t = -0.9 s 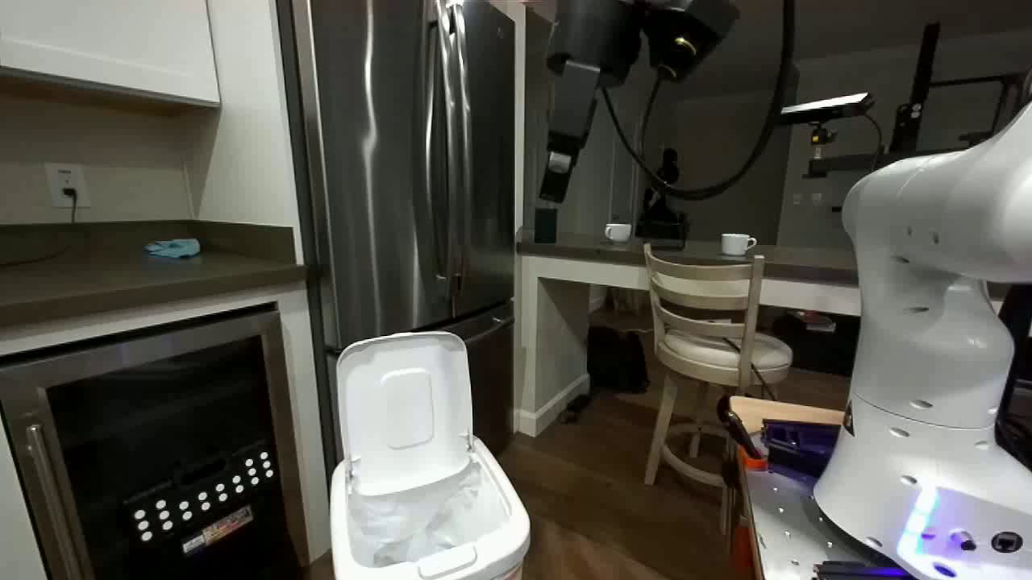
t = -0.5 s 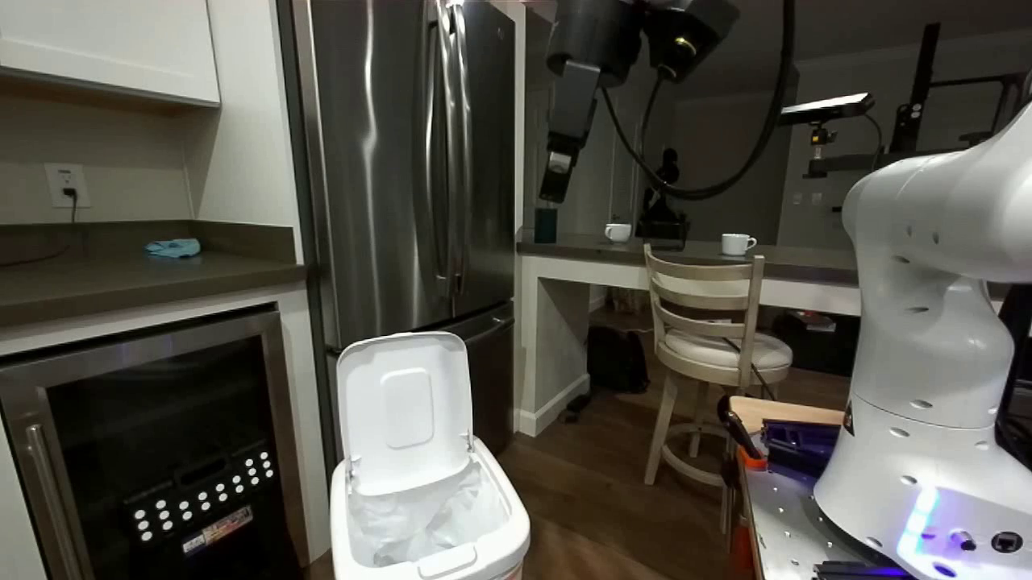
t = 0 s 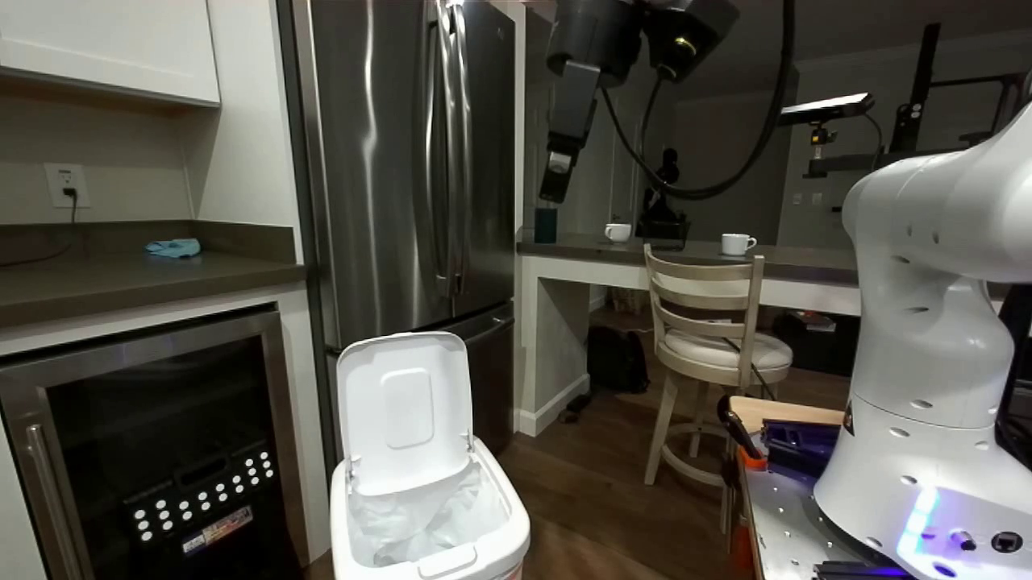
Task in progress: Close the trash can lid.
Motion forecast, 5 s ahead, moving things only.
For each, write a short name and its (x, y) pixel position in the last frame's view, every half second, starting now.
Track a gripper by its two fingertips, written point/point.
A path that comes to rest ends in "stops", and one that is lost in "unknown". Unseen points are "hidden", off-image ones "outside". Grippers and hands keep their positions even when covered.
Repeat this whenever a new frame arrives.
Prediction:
gripper: (555, 200)/(551, 202) (524, 206)/(510, 209) (451, 228)/(421, 238) (403, 236)/(366, 250) (392, 253)/(354, 268) (397, 271)/(361, 287) (415, 296)/(387, 309) (427, 315)/(415, 320) (423, 330)/(422, 330) (424, 343)/(423, 343) (428, 352)/(426, 353)

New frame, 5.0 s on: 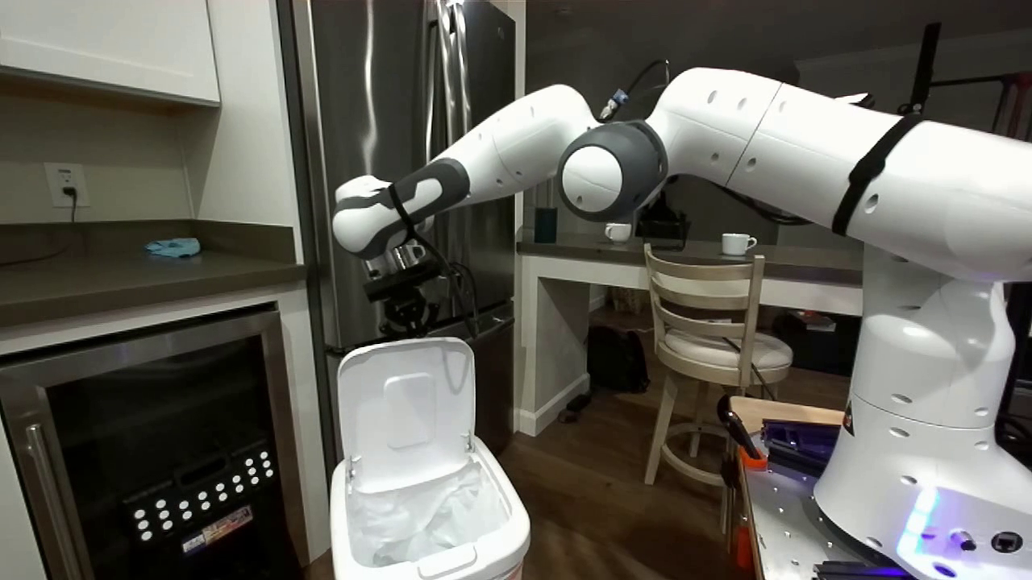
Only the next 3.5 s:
white trash can lid: (408, 414) (409, 418) (410, 420) (412, 424) (414, 432) (416, 441) (420, 458) (424, 487)
gripper: (428, 352)/(426, 353) (433, 364)/(431, 365) (446, 363)/(444, 364) (446, 356)/(444, 358) (446, 357)/(444, 358) (456, 382)/(455, 382) (469, 428)/(468, 429) (488, 487)/(487, 487)

